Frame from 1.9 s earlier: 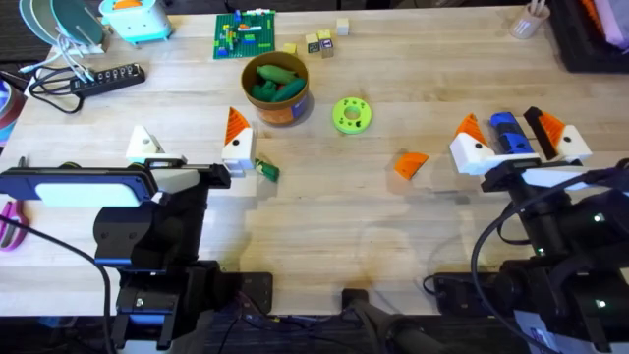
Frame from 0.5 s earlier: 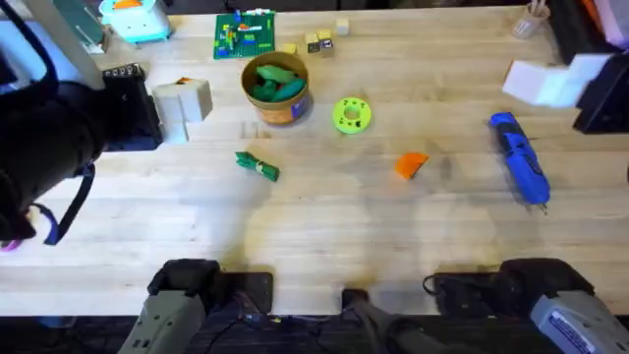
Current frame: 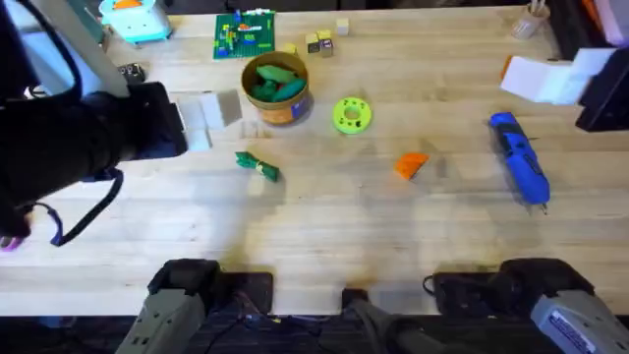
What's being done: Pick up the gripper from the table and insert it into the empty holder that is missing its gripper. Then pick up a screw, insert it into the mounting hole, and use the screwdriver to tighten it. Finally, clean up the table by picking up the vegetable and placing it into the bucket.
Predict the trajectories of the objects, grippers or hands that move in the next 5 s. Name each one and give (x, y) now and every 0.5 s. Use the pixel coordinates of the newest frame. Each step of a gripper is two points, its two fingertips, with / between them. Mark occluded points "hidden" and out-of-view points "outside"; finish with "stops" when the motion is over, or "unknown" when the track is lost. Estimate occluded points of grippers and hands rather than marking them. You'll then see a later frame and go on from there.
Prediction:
left gripper: (210, 111)/(228, 95) (234, 125)/(250, 122) (247, 154)/(269, 162) (260, 136)/(286, 136) (274, 117)/(303, 109) (284, 101)/(316, 86) (244, 64)/(319, 86) (237, 88)/(331, 148) (265, 129)/(341, 181) stops

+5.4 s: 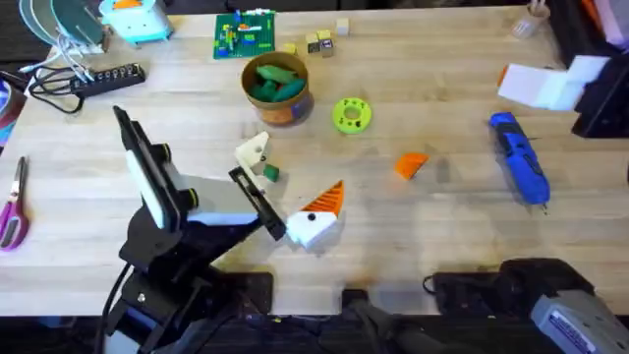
orange gripper finger: (411, 164) (411, 164) (411, 164) (411, 164) (411, 163) (410, 146) (345, 124) (305, 140) (289, 147) (282, 148) (276, 150)
right gripper: (503, 70)/(536, 79) (435, 137)/(465, 133) (404, 170)/(437, 156) (397, 173)/(430, 159) (409, 167)/(419, 162) (406, 150)/(418, 148) (343, 127)/(355, 132) (306, 143)/(319, 148) (292, 149)/(307, 154) (282, 148)/(296, 156) (272, 148)/(286, 156)

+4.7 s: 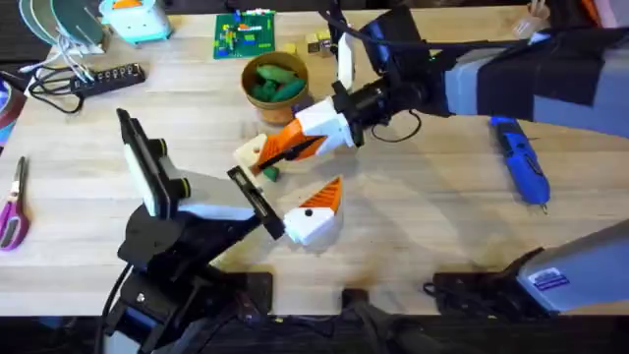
left gripper: (265, 134)/(341, 175) (261, 133)/(337, 172) (260, 133)/(335, 171) (280, 140)/(340, 179) (313, 149)/(348, 192) stops
right gripper: (276, 150)/(290, 159) (269, 146)/(284, 154) (264, 144)/(280, 152) (266, 134)/(285, 145) (272, 118)/(294, 133) (324, 85)/(356, 97) (336, 119)/(361, 113) (338, 139)/(363, 122) (346, 135)/(363, 123) (354, 129)/(361, 124) (352, 117)/(358, 114)

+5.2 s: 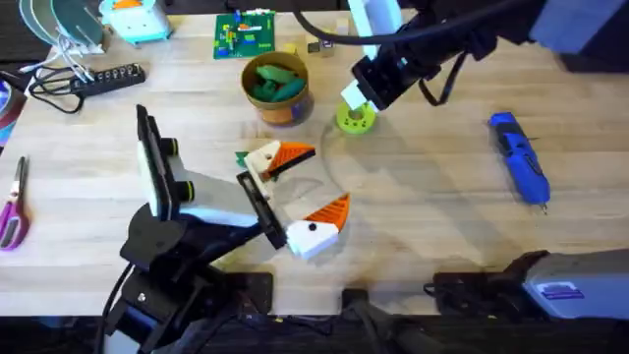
orange gripper finger: (287, 157) (290, 159) (294, 164) (299, 170) (299, 170) (299, 170) hidden hidden (301, 170) (302, 172) (306, 181)
left gripper: (316, 150)/(349, 193) (318, 153)/(351, 198) (324, 160)/(353, 209) (330, 169)/(357, 222) (330, 169)/(357, 222) (330, 169)/(357, 222) (330, 169)/(357, 221) (331, 169)/(357, 221) (331, 169)/(357, 222) (332, 171)/(356, 220) (336, 179)/(350, 209)
right gripper: (351, 111)/(357, 109) (312, 121)/(318, 120) (294, 143)/(300, 141) (280, 168)/(286, 165) (280, 168)/(286, 165) (280, 169)/(286, 166) (272, 183)/(292, 161) (297, 166)/(328, 136) (345, 140)/(376, 110) (374, 179)/(403, 129) (384, 235)/(399, 176)

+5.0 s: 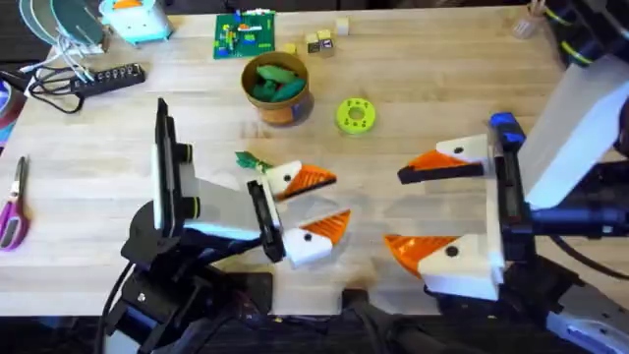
orange gripper finger: (306, 181) (314, 194) stops
small black screw: (287, 178) (293, 194) stops
blue electric screwdriver: (521, 159) (521, 159) (521, 159) (521, 159) (521, 159) (521, 159) (522, 159) (525, 143) (550, 98) (558, 46) (476, 28)
left gripper: (336, 179)/(350, 209) (343, 192)/(344, 194) stops
right gripper: (384, 235)/(399, 176) (383, 231)/(399, 171) (421, 158)/(458, 129) (449, 133)/(498, 119) (472, 141)/(525, 130) (484, 147)/(541, 138) (487, 146)/(536, 140) (502, 126)/(533, 125) (536, 70)/(564, 73) (573, 24)/(602, 29) outside

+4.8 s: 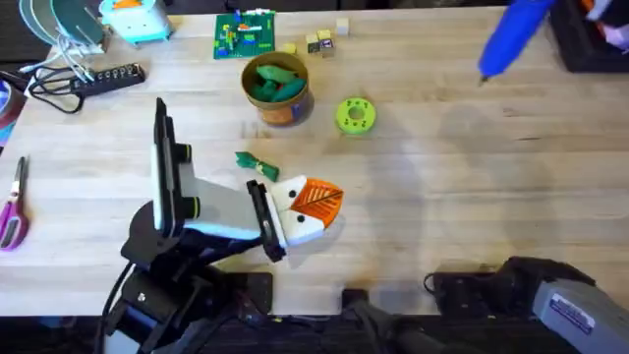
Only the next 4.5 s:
blue electric screwdriver: (524, 17) (405, 46) (308, 72) (295, 88) (286, 99) (288, 100) (316, 81) (343, 62) (390, 59) (466, 79)
right gripper: outside outside (286, 55)/(311, 30) (269, 87)/(294, 58) (259, 97)/(283, 70) (261, 97)/(285, 70) (292, 73)/(315, 48) (323, 49)/(345, 26) (368, 44)/(389, 24) (434, 68)/(456, 53)

